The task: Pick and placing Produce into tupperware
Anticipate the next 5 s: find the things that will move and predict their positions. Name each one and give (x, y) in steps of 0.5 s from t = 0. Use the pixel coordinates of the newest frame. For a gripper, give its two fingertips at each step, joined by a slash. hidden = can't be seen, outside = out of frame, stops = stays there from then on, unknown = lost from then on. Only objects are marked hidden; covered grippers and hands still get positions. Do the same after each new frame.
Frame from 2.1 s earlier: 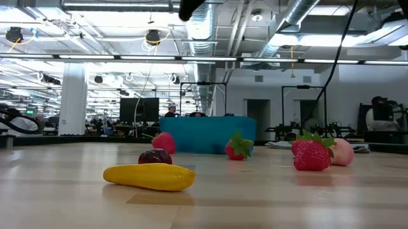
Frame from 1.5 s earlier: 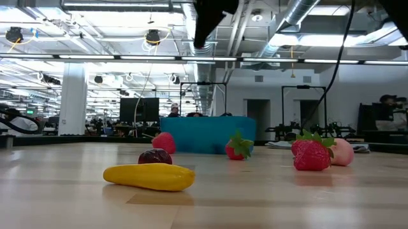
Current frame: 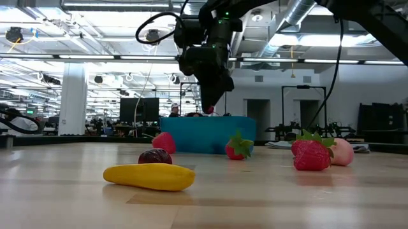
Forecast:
strawberry with large leaves: (238, 148) (238, 148) (238, 148) (238, 148) (238, 148) (238, 148) (242, 148) (263, 149) (265, 149) (266, 149) (270, 150)
red strawberry: (314, 153) (314, 153) (314, 153) (314, 153) (314, 153) (314, 153) (318, 154) (342, 155) hidden (405, 148) hidden
robot's left gripper: outside outside outside outside (228, 46)/(227, 21) (284, 119)/(293, 95) (296, 132)/(310, 116) (318, 158)/(337, 143) (311, 161)/(330, 153) (267, 137)/(274, 138) (264, 144)/(271, 146)
robot's right gripper: (204, 108)/(207, 111) (208, 103)/(214, 109) outside outside outside outside outside outside outside outside outside

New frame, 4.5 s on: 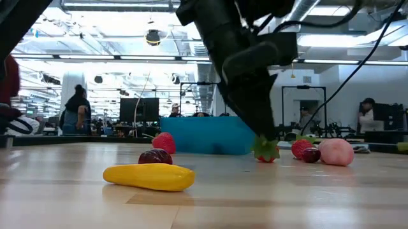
teal plastic container: (208, 135) (208, 135) (208, 135) (210, 122) (213, 119) (212, 118) (210, 124) (209, 132) stops
pinkish red strawberry: (163, 143) (163, 143) (163, 143) (151, 145) (146, 147) stops
strawberry with large leaves: (266, 149) (270, 150) (274, 151) (303, 150) (311, 151) stops
pink peach: hidden hidden hidden (245, 141) (236, 144) (235, 148) stops
robot's left gripper: (267, 137)/(274, 138) (264, 144)/(271, 146) (272, 147)/(280, 147) (280, 181)/(285, 183) (291, 137)/(291, 137) (253, 107)/(253, 107) (232, 99)/(232, 99) (228, 83)/(228, 83) (224, 94)/(226, 88) (235, 121)/(237, 119) (237, 136)/(240, 136)

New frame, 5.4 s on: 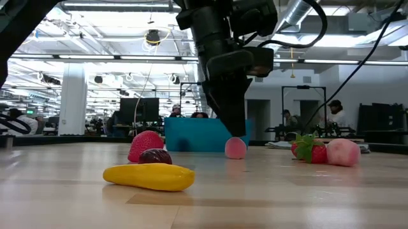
pink peach: (235, 148) (233, 148) (233, 148) (225, 123) (204, 61) (187, 11) hidden hidden hidden hidden hidden
robot's left gripper: (238, 136)/(242, 135) (234, 156)/(239, 156) (233, 156)/(235, 157) (239, 140)/(240, 140) (230, 70)/(229, 62) outside outside outside outside outside outside
robot's right gripper: outside outside outside outside outside outside outside outside (367, 3)/(362, 25) (371, 4)/(364, 27) outside/(367, 20)

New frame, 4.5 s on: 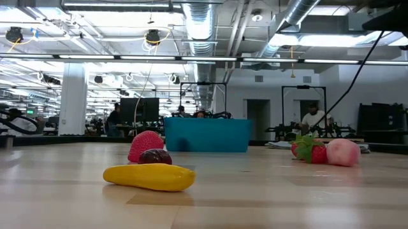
robot's left gripper: outside outside outside (193, 42)/(196, 41) (192, 96)/(195, 94) (188, 116)/(193, 113) (188, 129)/(198, 120) (208, 92)/(217, 82) outside outside outside
robot's right gripper: (371, 4)/(364, 27) outside/(367, 20) outside/(367, 19) outside/(362, 17) outside/(361, 17) outside/(361, 15) outside/(362, 12) outside/(364, 11) outside outside outside

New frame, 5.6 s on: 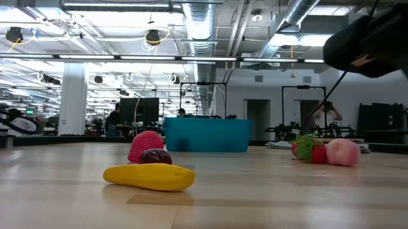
robot's right gripper: outside outside outside outside outside outside outside outside outside (372, 42)/(353, 56) outside

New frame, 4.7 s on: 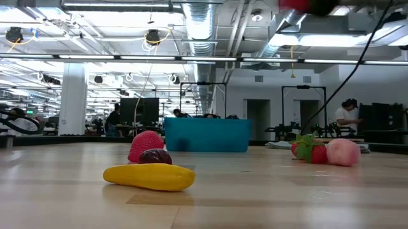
red strawberry: (296, 1) hidden hidden hidden hidden hidden (240, 25) (228, 63) (212, 114) hidden hidden
robot's right gripper: outside/(300, 6) outside outside outside outside outside (260, 4)/(259, 17) (224, 73)/(227, 78) (206, 110)/(210, 114) (200, 104)/(211, 115) (216, 51)/(220, 69)

